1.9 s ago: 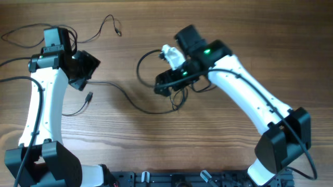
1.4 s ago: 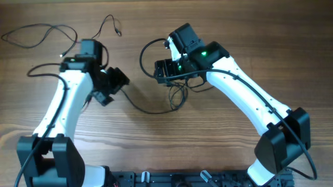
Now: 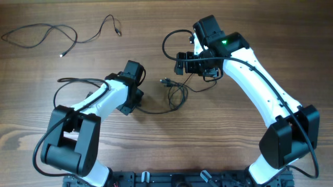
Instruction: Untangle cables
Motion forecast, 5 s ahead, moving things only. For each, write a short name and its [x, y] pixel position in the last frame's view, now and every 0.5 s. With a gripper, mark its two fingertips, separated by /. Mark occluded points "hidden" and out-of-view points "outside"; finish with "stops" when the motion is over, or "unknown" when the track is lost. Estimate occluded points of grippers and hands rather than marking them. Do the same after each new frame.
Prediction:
thick black cable: [123, 96] [131, 87] [136, 76] [129, 65] [138, 64] [142, 68] [143, 71] [143, 71] [143, 71] [143, 60] [144, 50]
thin black cable: [191, 89] [189, 86] [183, 82] [159, 90] [159, 107] [159, 118] [158, 124] [158, 124] [158, 124] [156, 95] [153, 66]
robot's left gripper: [129, 107]/[132, 104] [132, 104]/[132, 103] [141, 50]/[141, 50] [133, 29]/[133, 29] [131, 34]/[131, 34] [117, 22]/[117, 22] [118, 65]/[138, 50] [125, 89]/[147, 74] [139, 96]/[148, 91] [155, 71]/[155, 71] [150, 14]/[150, 14]
robot's right gripper: [175, 70]/[200, 72] [175, 70]/[200, 72] [175, 70]/[200, 72] [166, 70]/[189, 71] [149, 75]/[164, 76] [157, 91]/[174, 87] [158, 83]/[179, 81] [161, 83]/[182, 81] [175, 77]/[199, 78] [171, 79]/[194, 81] [148, 88]/[170, 86]

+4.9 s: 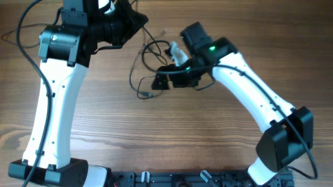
thick black cable: [144, 50] [143, 47] [125, 41] [109, 41] [99, 57] [98, 73] [108, 83] [119, 87] [126, 89] stops
thin black cable: [154, 65] [150, 61] [151, 56] [153, 60] stops
robot's left gripper: [148, 17]/[148, 17] [145, 9]/[145, 9] outside outside [84, 46]/[84, 46] [85, 98]/[85, 98] [113, 96]/[118, 89] [106, 71]/[117, 58] [126, 76]/[143, 69] [142, 76]/[160, 75] [145, 78]/[152, 77]
robot's right gripper: [151, 88]/[172, 86] [152, 64]/[171, 66] [163, 64]/[164, 64] [156, 65]/[179, 69] [151, 72]/[173, 75] [151, 73]/[174, 77] [151, 73]/[174, 76] [151, 73]/[174, 76] [173, 66]/[196, 72] [195, 68]/[218, 75] [187, 70]/[210, 75]

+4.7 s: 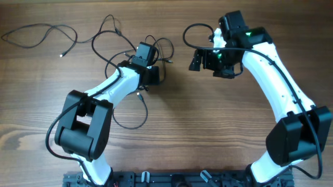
thick black cable: [126, 89] [126, 89] [130, 89] [128, 58] [116, 34] [123, 35] [105, 34] [109, 47] [109, 57] [103, 63] [91, 71]
robot's left gripper: [145, 77]/[155, 77] [144, 79]/[150, 79] [147, 73]/[147, 73] [135, 29]/[135, 29] [109, 4]/[109, 4] [126, 6]/[126, 6] [81, 1]/[81, 1] [93, 13]/[93, 13] [119, 22]/[119, 22] [98, 29]/[98, 29] [62, 43]/[62, 43]
robot's right gripper: [190, 68]/[213, 74] [186, 71]/[209, 75] [186, 70]/[209, 75] [186, 70]/[209, 75] [186, 70]/[209, 75] [181, 73]/[204, 77] stops

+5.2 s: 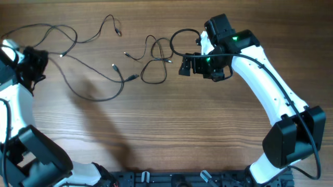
thick black cable: [82, 76] [54, 79] [51, 82] [49, 80] [47, 78] [46, 78] [45, 78] [44, 77] stops
robot's left gripper: [46, 53]/[46, 53] [3, 58]/[3, 58] [6, 65]/[6, 65] outside [12, 84]/[27, 64] [5, 94]/[19, 74] [7, 87]/[13, 78] [9, 76]/[9, 76] [12, 85]/[19, 64] outside/[7, 61] [60, 86]/[67, 62]
robot's right gripper: [180, 73]/[203, 76] [180, 72]/[203, 75] [179, 71]/[202, 74] [179, 71]/[203, 74] [176, 73]/[199, 76] [170, 78]/[194, 79] [170, 77]/[194, 78] [170, 76]/[194, 78] [170, 76]/[194, 78] [170, 75]/[194, 77] [169, 72]/[193, 74]

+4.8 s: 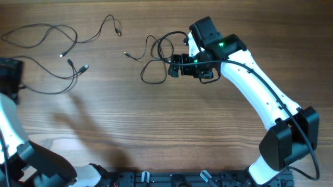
thin black cable: [153, 59] [153, 59] [153, 59] [153, 59] [154, 59] [156, 58] [157, 45] [158, 39] [150, 48] [135, 43] [125, 41]
robot's left gripper: [18, 90]/[22, 63] [98, 85]/[113, 66] [122, 46]/[136, 41] [130, 33]/[153, 30] [148, 46]/[155, 46] [153, 53]/[153, 53] [159, 20]/[159, 20] [145, 17]/[145, 17] outside outside outside
robot's right gripper: [169, 72]/[193, 74] [170, 73]/[193, 75] [177, 71]/[201, 74] [188, 69]/[212, 70] [186, 71]/[210, 73] [187, 74]/[211, 76] [189, 71]/[213, 74] [171, 66]/[183, 54] [159, 67]/[169, 51] [137, 60]/[148, 42] [122, 66]/[134, 48]

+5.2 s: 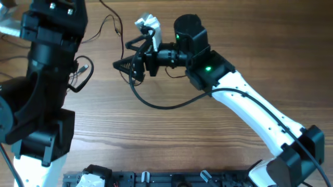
thin black cable: [121, 41] [116, 48] [121, 64] [141, 81] [158, 80] [157, 85] [154, 89] [149, 90] [146, 90] stops
robot's left gripper: outside outside [76, 10]/[76, 10] [75, 49]/[93, 27] [114, 45]/[139, 36] [127, 48]/[143, 32] [139, 60]/[147, 39] [144, 60]/[148, 44] [148, 60]/[150, 48] [149, 59]/[150, 51] [153, 57]/[153, 57]
robot's right gripper: [114, 64]/[125, 45] [108, 63]/[111, 59] [122, 74]/[122, 74] [134, 74]/[134, 74] [152, 58]/[153, 58] [154, 77]/[154, 77] [152, 76]/[152, 76] [141, 80]/[141, 80] [137, 80]/[137, 80] stops

